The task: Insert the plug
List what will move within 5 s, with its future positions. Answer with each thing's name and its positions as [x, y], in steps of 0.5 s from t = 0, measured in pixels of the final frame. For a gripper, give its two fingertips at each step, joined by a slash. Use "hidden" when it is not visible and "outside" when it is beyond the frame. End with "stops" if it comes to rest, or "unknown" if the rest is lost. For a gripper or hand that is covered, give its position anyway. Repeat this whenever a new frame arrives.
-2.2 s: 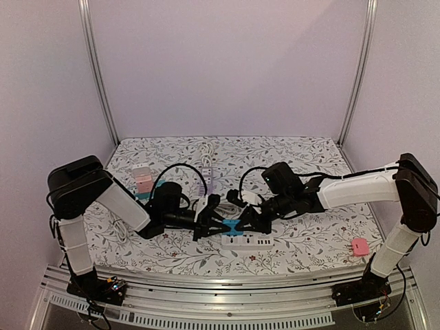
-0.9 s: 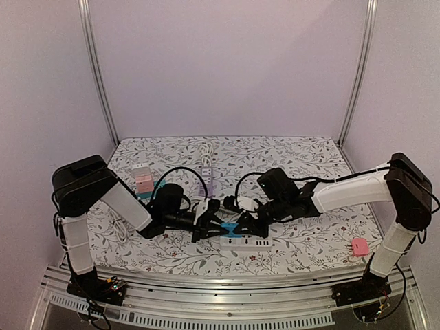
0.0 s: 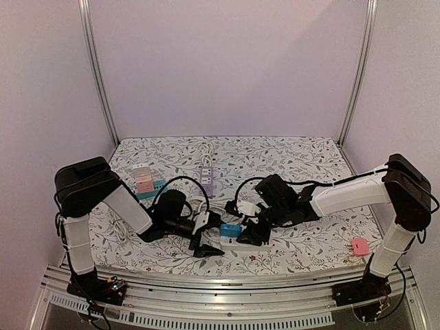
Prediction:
blue plug adapter: [231, 230] [231, 230] [236, 223] [247, 213] [287, 209] hidden hidden [299, 173] stops
white power strip: [246, 243] [246, 243] [248, 239] [253, 233] [285, 231] [296, 205] [296, 192] stops
purple power strip: [206, 181] [206, 181] [206, 181] [205, 180] [205, 182] [205, 182] [205, 182] [204, 183] [203, 206] [203, 237] [206, 248]
robot's left gripper: [227, 227]/[224, 253] [220, 208]/[219, 238] [181, 182]/[189, 213] [159, 172]/[175, 197] [156, 180]/[173, 201] [156, 181]/[176, 195] [183, 165]/[204, 172] [196, 174]/[217, 177] [195, 189]/[206, 191] [199, 241]/[203, 251] [202, 240]/[204, 260]
robot's right gripper: [238, 241]/[243, 225] [245, 240]/[256, 217] [248, 247]/[257, 229] [256, 243]/[266, 234] [282, 242]/[295, 240] [295, 212]/[307, 215] [281, 195]/[303, 198] [291, 202]/[317, 203] [311, 191]/[338, 193] [355, 213]/[377, 228] [360, 230]/[375, 253]

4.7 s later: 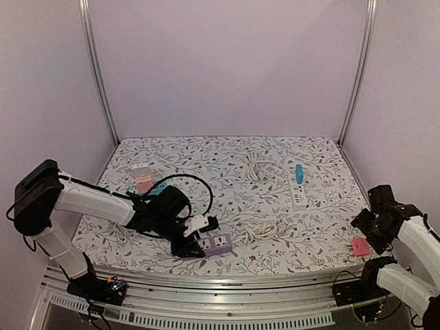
bright pink plug adapter: [360, 247] [360, 247] [360, 247] [352, 238] [337, 226] [329, 222] [323, 217] [317, 204] [276, 144] [234, 143] [231, 143]
robot's left gripper: [201, 244]/[203, 255] [203, 234]/[205, 259] [204, 227]/[205, 255] [204, 227]/[205, 255] [205, 224]/[205, 253] [205, 224]/[205, 253] [203, 220]/[205, 250] [207, 196]/[216, 219] [228, 155]/[238, 177] [232, 148]/[241, 165] [230, 145]/[238, 159]
robot's right gripper: [358, 224]/[375, 244] [360, 233]/[374, 255] [357, 234]/[368, 254] [352, 229]/[361, 245] [327, 215]/[341, 231] [322, 214]/[338, 228] [319, 214]/[332, 223] [310, 195]/[326, 203] [271, 134]/[291, 141] [228, 133]/[251, 134] [224, 136]/[247, 136]

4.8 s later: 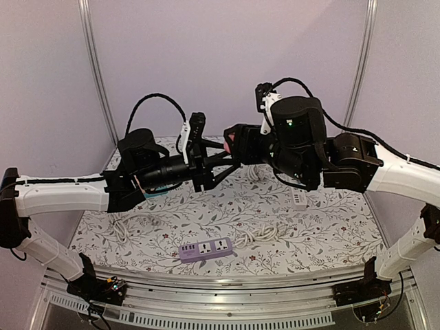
bright pink plug adapter: [232, 143] [230, 142] [227, 148] [224, 167] [221, 173] [212, 208] [203, 235] [201, 235] [202, 244] stops
robot's left gripper: [232, 148]/[239, 161] [229, 146]/[232, 153] [224, 151]/[226, 155] [216, 172]/[216, 176] [214, 178]/[213, 183] [199, 190]/[198, 225] [190, 226]/[192, 245] [197, 235]/[198, 237] [197, 246]/[198, 250] [199, 245]/[200, 249] [200, 241]/[201, 244]
robot's right gripper: [226, 134]/[249, 134] [222, 137]/[245, 137] [213, 143]/[242, 139] [233, 173]/[242, 154] [228, 180]/[229, 176] [213, 209]/[214, 205] [211, 238]/[211, 234] [209, 236]/[209, 232] [210, 246]/[210, 243] [212, 245]/[212, 242] [213, 242]/[212, 238]

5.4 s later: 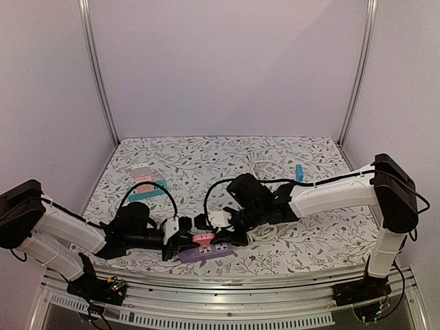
bright pink plug adapter: [203, 240] [203, 242] [206, 230] [210, 214] [210, 213] [210, 215] [208, 222] [205, 234] [205, 236] [204, 239] [203, 241]
robot's left gripper: [199, 241]/[199, 244] [199, 243]/[199, 247] [202, 235]/[203, 238] [204, 211]/[204, 215] [204, 215]/[204, 219] [205, 216]/[205, 220] [202, 222]/[202, 227] [200, 233]/[201, 237] [199, 237]/[199, 240] [198, 238]/[198, 242] [198, 241]/[198, 245]
robot's right gripper: [211, 242]/[211, 238] [212, 244]/[211, 240] [214, 238]/[214, 224] [218, 228]/[221, 206] [213, 230]/[215, 207] [216, 228]/[220, 205] [222, 235]/[223, 213] [209, 230]/[208, 218] [208, 236]/[208, 232] [208, 238]/[208, 234] [208, 240]/[207, 236]

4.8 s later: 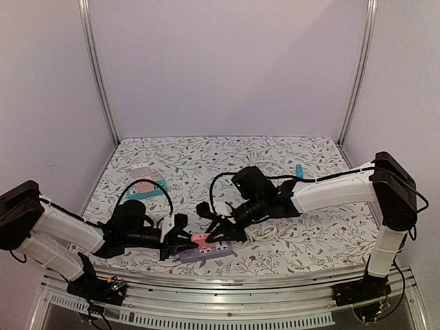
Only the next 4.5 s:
robot's left gripper: [197, 241]/[198, 244] [199, 242]/[199, 245] [199, 243]/[199, 246] [199, 248]/[199, 251] [200, 248]/[200, 252] [198, 245]/[197, 266] [194, 236]/[195, 263] [187, 222]/[192, 251] [124, 167]/[145, 179] [77, 165]/[102, 163]
robot's right gripper: [207, 240]/[207, 236] [208, 240]/[208, 236] [209, 241]/[209, 237] [209, 246]/[208, 242] [210, 246]/[209, 242] [207, 244]/[206, 240] [214, 253]/[212, 235] [218, 243]/[220, 218] [298, 160]/[322, 160] [362, 176]/[386, 187]

